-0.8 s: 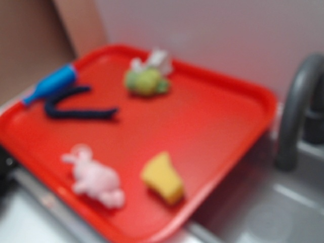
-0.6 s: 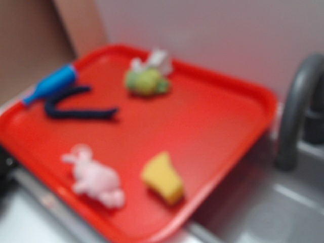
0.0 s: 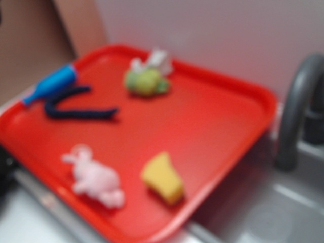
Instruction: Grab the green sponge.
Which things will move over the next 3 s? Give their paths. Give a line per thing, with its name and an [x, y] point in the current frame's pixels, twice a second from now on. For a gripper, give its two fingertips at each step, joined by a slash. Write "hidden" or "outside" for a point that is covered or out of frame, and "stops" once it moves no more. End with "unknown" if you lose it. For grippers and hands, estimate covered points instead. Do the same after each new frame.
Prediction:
yellow sponge: [163, 178] [163, 178] [163, 178] [163, 178] [166, 179] [136, 129] [107, 79]
black robot gripper: outside [41, 36]/[74, 24] [83, 105]/[116, 83] [115, 140]/[147, 121] [145, 180]/[171, 154] [117, 134]/[138, 111] [90, 89]/[104, 67]

